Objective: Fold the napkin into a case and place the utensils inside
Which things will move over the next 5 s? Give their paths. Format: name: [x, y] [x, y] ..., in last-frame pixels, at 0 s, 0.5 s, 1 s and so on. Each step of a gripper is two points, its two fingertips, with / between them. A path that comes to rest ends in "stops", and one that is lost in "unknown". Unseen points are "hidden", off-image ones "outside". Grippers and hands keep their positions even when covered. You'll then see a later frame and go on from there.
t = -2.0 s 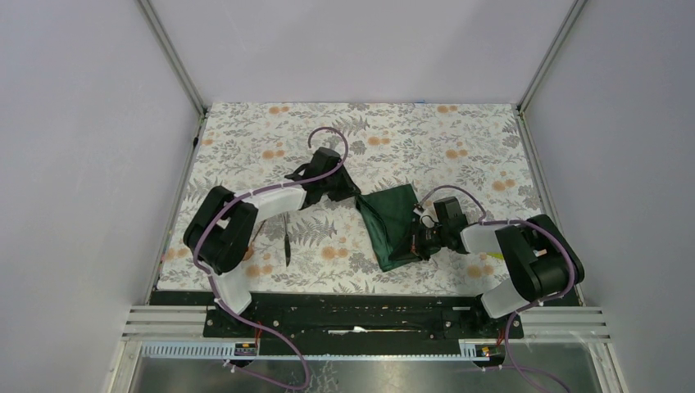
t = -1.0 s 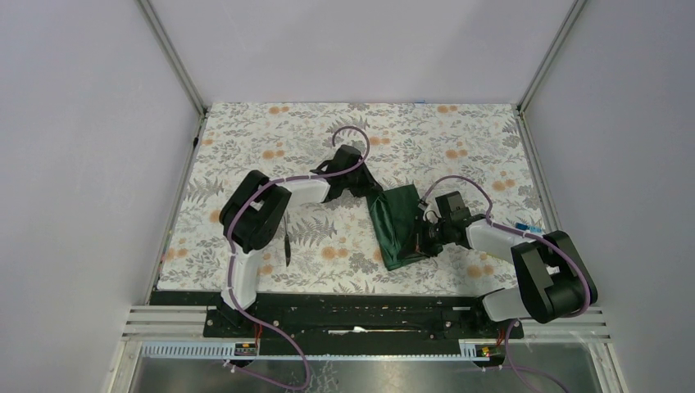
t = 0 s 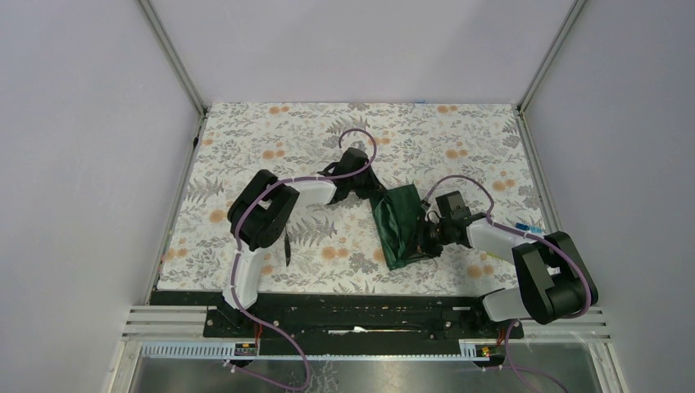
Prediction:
robot's left gripper: [385, 190]/[385, 190] [385, 190]/[385, 190] [386, 189]/[386, 189] [385, 189]/[385, 189] [382, 181]/[389, 176] [387, 188]/[387, 188] [382, 196]/[382, 196] stops
robot's right gripper: [402, 257]/[403, 257] [403, 240]/[414, 242] [388, 232]/[393, 234] [374, 223]/[378, 227] [374, 227]/[377, 230] [374, 227]/[378, 230] [380, 205]/[391, 208] [373, 214]/[381, 218] [361, 214]/[367, 219] [369, 239]/[375, 244] [378, 254]/[384, 259]

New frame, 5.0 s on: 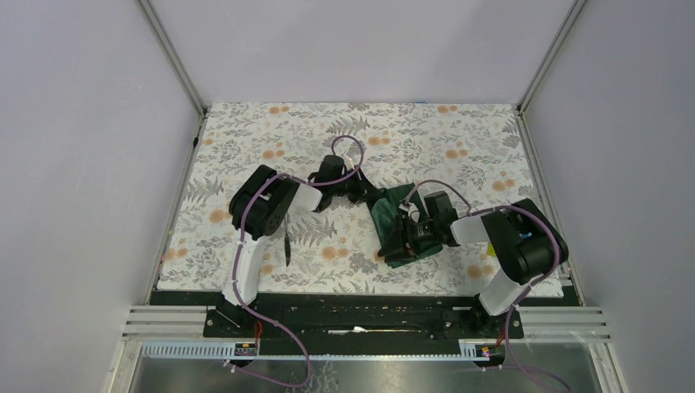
dark green napkin: [405, 226] [404, 224] [405, 223] [402, 224] [398, 228] [393, 231] [391, 225] stops
robot's left gripper: [382, 194]/[382, 194] [383, 193]/[383, 193] [382, 193]/[387, 189] [379, 186]/[386, 181] [356, 215]/[365, 213] [377, 244]/[402, 251] [407, 259]/[425, 271] [402, 259]/[412, 265] [407, 257]/[407, 257] [399, 250]/[399, 250] [403, 249]/[403, 249]
robot's right gripper: [378, 254]/[384, 259] [382, 261]/[389, 267] [399, 222]/[418, 228] [432, 217]/[446, 227] [424, 235]/[427, 238] [419, 225]/[442, 238] [464, 205]/[487, 226] [455, 211]/[477, 231] [436, 213]/[456, 230] [408, 224]/[423, 239] [402, 216]/[413, 232]

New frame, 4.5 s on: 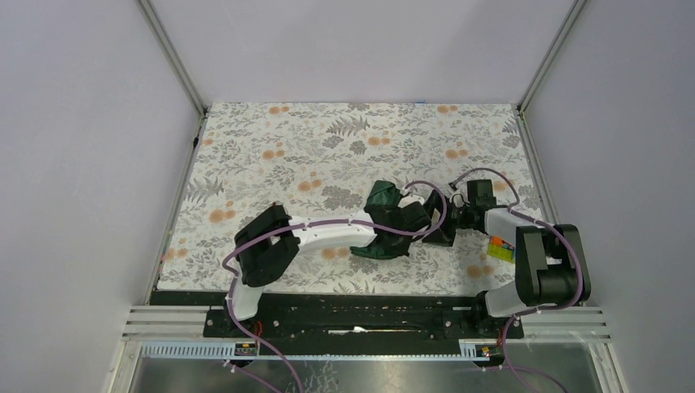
robot's left gripper: [400, 249]/[400, 249] [403, 250]/[403, 250] [400, 251]/[400, 251] [401, 253]/[401, 253] [415, 251]/[415, 251] [410, 257]/[410, 257] [402, 249]/[402, 249] [385, 245]/[385, 245] [369, 248]/[379, 248] [366, 216]/[388, 218] [367, 230]/[372, 230]
robot's right gripper: [407, 224]/[422, 239] [402, 216]/[413, 232] [406, 204]/[416, 215] [412, 208]/[415, 211] [426, 208]/[426, 208] [418, 204]/[418, 204] [401, 196]/[401, 196] [392, 197]/[392, 197] [385, 198]/[385, 198] [383, 197]/[383, 197] [373, 200]/[381, 200]

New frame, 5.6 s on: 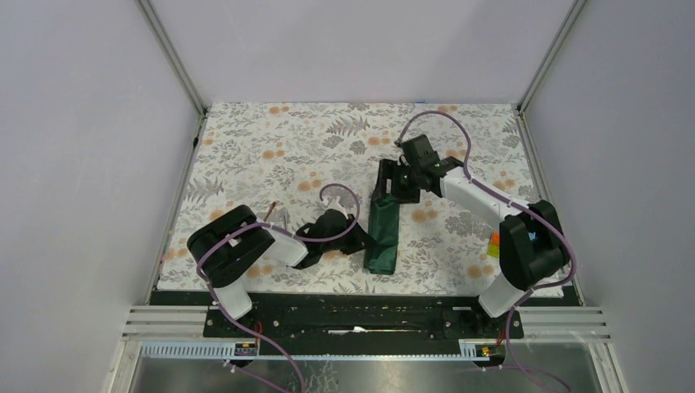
dark green napkin: [382, 233] [392, 240] [394, 239] [395, 238] [396, 238] stops
robot's left gripper: [374, 243]/[376, 242] [384, 248]/[386, 247] [386, 247]/[388, 246] [388, 246]/[389, 246] [388, 246]/[389, 246] [389, 246]/[390, 246] [381, 247]/[388, 244] [368, 216]/[383, 214] [382, 209]/[386, 210] [375, 206]/[380, 206] [385, 202]/[389, 203]
robot's right gripper: [373, 199]/[394, 202] [373, 203]/[391, 205] [377, 206]/[393, 208] [376, 201]/[392, 203] [376, 199]/[391, 201] [381, 201]/[382, 201] [381, 198]/[381, 198] [392, 199]/[392, 199] [395, 198]/[395, 198] stops

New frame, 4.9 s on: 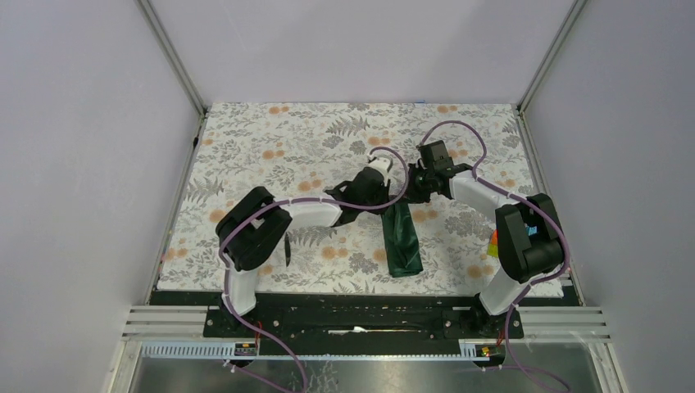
robot's right gripper: [398, 200]/[398, 200] [398, 201]/[398, 201] [396, 202]/[396, 202] [393, 206]/[393, 206] [389, 209]/[389, 209] [386, 208]/[386, 208] [387, 201]/[390, 203] [388, 208]/[388, 208] [382, 208]/[382, 208] [391, 208]/[394, 210] [387, 211]/[390, 213]

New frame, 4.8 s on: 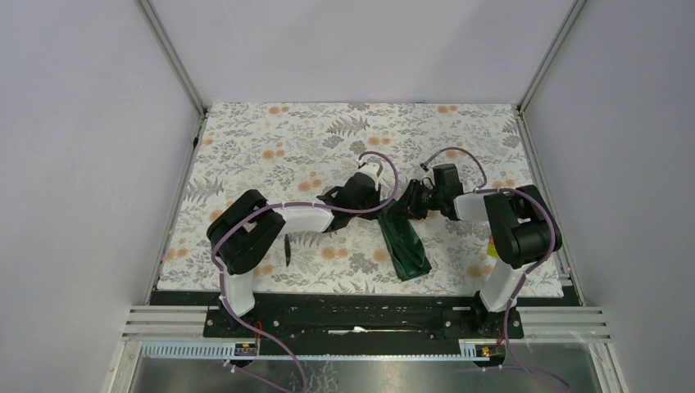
robot's right gripper: [389, 211]/[393, 213] [381, 210]/[384, 212] [381, 208]/[389, 212] [388, 209]/[388, 209] [383, 209]/[383, 209] [374, 212]/[374, 212] [382, 211]/[382, 211] [371, 215]/[371, 215] [386, 215]/[386, 215] [376, 224]/[376, 224] [382, 224]/[382, 224]

